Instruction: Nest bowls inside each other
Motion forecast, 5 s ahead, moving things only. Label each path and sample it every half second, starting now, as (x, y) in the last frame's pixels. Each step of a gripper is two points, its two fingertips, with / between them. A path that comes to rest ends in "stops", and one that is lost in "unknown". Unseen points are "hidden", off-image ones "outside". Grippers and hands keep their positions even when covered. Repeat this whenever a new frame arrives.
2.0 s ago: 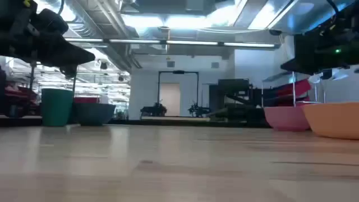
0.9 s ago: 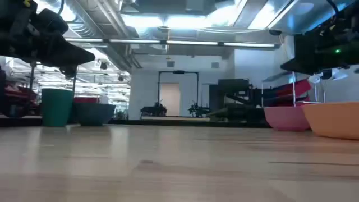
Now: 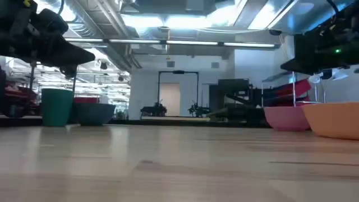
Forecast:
right gripper: (280, 66)/(281, 68) (280, 66)/(281, 68) (280, 65)/(280, 67) (279, 65)/(280, 67) (278, 64)/(279, 66) (277, 63)/(278, 66) (276, 62)/(276, 65) stops

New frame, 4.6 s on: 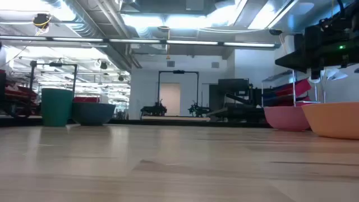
light green bowl: hidden hidden hidden (107, 99) (133, 97) (148, 102) (159, 109) (170, 108) (168, 115) (174, 114) (173, 113)
left gripper: outside outside outside (119, 80)/(123, 82) (136, 81)/(139, 83) (147, 88)/(150, 90) (156, 97)/(159, 98) (171, 93)/(173, 91) (173, 94)/(176, 91) (171, 93)/(174, 91) (168, 92)/(171, 90)

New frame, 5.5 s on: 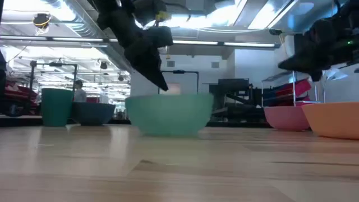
left gripper: (165, 91)/(168, 89) (177, 67)/(179, 64) (177, 48)/(179, 46) (171, 29)/(172, 29) (166, 10)/(166, 13) (163, 13)/(163, 16) (161, 18)/(161, 21) (160, 19)/(160, 22) (158, 20)/(158, 24) (157, 24)/(156, 27) (156, 28)/(156, 31)
right gripper: (278, 65)/(279, 67) (279, 65)/(281, 68) (278, 51)/(280, 54) (280, 32)/(282, 35) (282, 13)/(284, 17) (280, 25)/(282, 28) (284, 41)/(286, 44) (298, 55)/(298, 56) (312, 68)/(309, 69) (327, 79)/(323, 79) (333, 89)/(328, 88)

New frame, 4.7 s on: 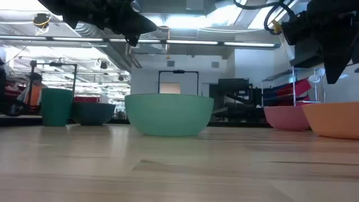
light green bowl: (169, 114) (169, 114) (169, 114) (169, 114) (169, 114) (169, 114) (169, 114) (169, 114) (173, 115) (178, 115) (183, 115)
orange bowl: (349, 120) (349, 120) (349, 120) (343, 119) (322, 110) (283, 91) (242, 75) (210, 69) (195, 74) (184, 82) (184, 102)
left gripper: (156, 26)/(156, 30) (156, 28)/(156, 32) (156, 29)/(156, 33) (156, 28)/(156, 31) (149, 22)/(148, 25) (135, 23)/(134, 26) (128, 33)/(128, 36) (122, 37)/(121, 40) (120, 36)/(120, 39) (119, 34)/(119, 38) (118, 37)/(118, 40)
right gripper: (333, 83)/(328, 83) (333, 92)/(327, 92) (333, 106)/(328, 104) (331, 112)/(326, 110) (313, 98)/(310, 96) (273, 71)/(271, 70) (233, 55)/(232, 54) (201, 47)/(201, 47) (185, 53)/(185, 53) (172, 63)/(172, 63) (173, 77)/(171, 75)

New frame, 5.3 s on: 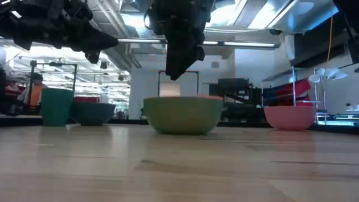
left gripper: (118, 40)/(118, 44) (118, 44)/(118, 48) (120, 35)/(120, 39) (120, 32)/(120, 35) (118, 49)/(119, 50) (114, 70)/(116, 69) (109, 85)/(112, 83) (104, 92)/(106, 91) (101, 99)/(103, 98) (97, 105)/(100, 105) (96, 109)/(99, 108)
right gripper: (173, 80)/(168, 75) (185, 85)/(182, 84) (200, 70)/(199, 69) (214, 65)/(213, 64) (225, 66)/(223, 64) (235, 67)/(233, 65) (239, 68)/(236, 66) (239, 69)/(236, 66) (239, 69)/(236, 66) (239, 69)/(237, 67) (242, 71)/(239, 68)

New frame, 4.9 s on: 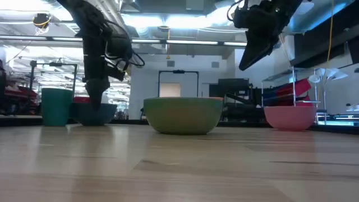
dark blue bowl: (94, 114) (96, 111) (105, 103) (113, 94) (124, 86) (142, 79) (160, 72) (176, 69) (178, 78) (181, 89) (185, 99)
left gripper: (95, 110)/(98, 109) (99, 104)/(102, 103) (107, 97)/(109, 96) (114, 87)/(116, 87) (123, 78)/(125, 77) (140, 69)/(142, 69) (157, 59)/(159, 60) (171, 53)/(173, 55) (176, 64)/(178, 65) (181, 77)/(182, 78) (185, 88)/(186, 89)
right gripper: (242, 71)/(239, 68) (242, 71)/(239, 68) (242, 71)/(239, 68) (243, 71)/(240, 69) (244, 71)/(241, 69) (248, 69)/(245, 67) (251, 68)/(249, 65) (255, 67)/(252, 64) (257, 68)/(254, 66) (259, 70)/(257, 68) (261, 70)/(259, 68)

